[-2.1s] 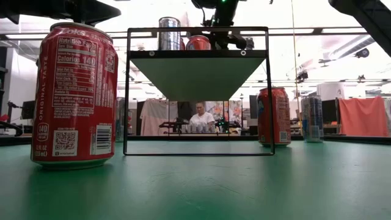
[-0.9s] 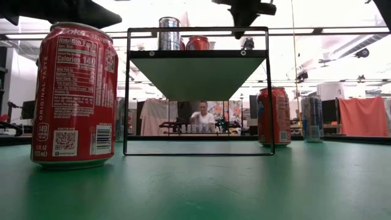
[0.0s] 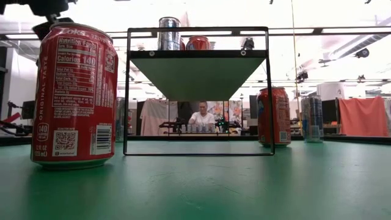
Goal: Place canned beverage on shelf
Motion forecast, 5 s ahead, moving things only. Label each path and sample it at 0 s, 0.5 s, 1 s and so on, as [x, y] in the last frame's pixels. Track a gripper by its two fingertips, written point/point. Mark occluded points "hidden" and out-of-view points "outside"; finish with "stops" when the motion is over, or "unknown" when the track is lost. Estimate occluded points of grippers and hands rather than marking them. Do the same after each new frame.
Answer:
green soda can: hidden hidden hidden hidden hidden hidden [60, 5] [74, 4] [97, 2] [121, 1] [133, 0]
robot's left gripper: outside [40, 28]/[36, 24] [67, 54]/[47, 44] [78, 64]/[48, 54] [81, 77]/[53, 73] [81, 92]/[57, 91] [74, 56]/[51, 46] outside outside outside outside

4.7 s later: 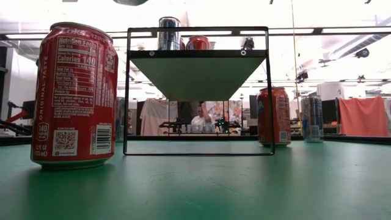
green soda can: [130, 0] [135, 0] [170, 0] [199, 0] [213, 18] [227, 37] [220, 48] [219, 51] [218, 55] [218, 59] [218, 59]
robot's right gripper: outside outside outside outside [208, 10]/[217, 19] [218, 40]/[227, 48] [212, 54]/[221, 61] [210, 56]/[219, 62] [211, 64]/[221, 70] [209, 67]/[221, 74] [210, 61]/[223, 69]

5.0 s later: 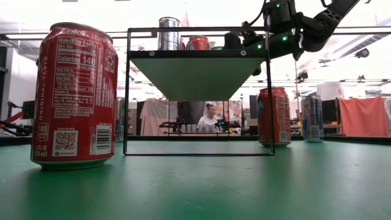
robot's right gripper: [210, 61]/[223, 69] [215, 50]/[226, 59] [215, 54]/[223, 59] [214, 55]/[223, 60] [226, 33]/[236, 39] [222, 29]/[224, 31] [210, 39]/[210, 39] [209, 39]/[209, 39] [211, 47]/[211, 47] [210, 38]/[210, 38] [210, 47]/[210, 47]

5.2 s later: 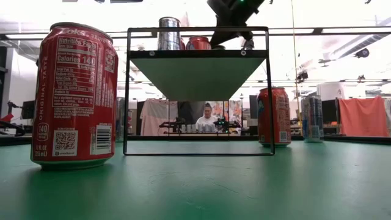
robot's left gripper: outside outside outside outside outside [127, 3]/[125, 3] [127, 3]/[125, 3] [127, 4]/[125, 4] [121, 14]/[119, 15] [122, 3]/[120, 3] [125, 7]/[122, 7]
robot's right gripper: [211, 46]/[211, 46] [208, 47]/[208, 47] [209, 46]/[209, 46] [212, 36]/[212, 36] [240, 45]/[240, 45] [231, 56]/[231, 56] [224, 60]/[224, 60] [218, 58]/[218, 58] [216, 56]/[216, 56] [212, 53]/[212, 53] [212, 52]/[212, 52]

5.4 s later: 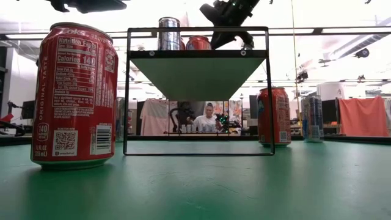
robot's left gripper: [125, 7]/[123, 8] [125, 7]/[123, 8] [125, 7]/[123, 8] [126, 7]/[124, 8] [131, 14]/[130, 10] outside outside outside outside outside outside
robot's right gripper: [211, 50]/[211, 50] [207, 50]/[207, 50] [205, 50]/[205, 50] [201, 31]/[201, 31] [208, 3]/[208, 3] outside outside outside outside outside outside

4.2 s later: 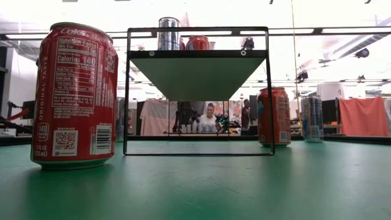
dark red soda can: hidden hidden hidden hidden hidden hidden hidden hidden hidden [160, 0] [169, 0]

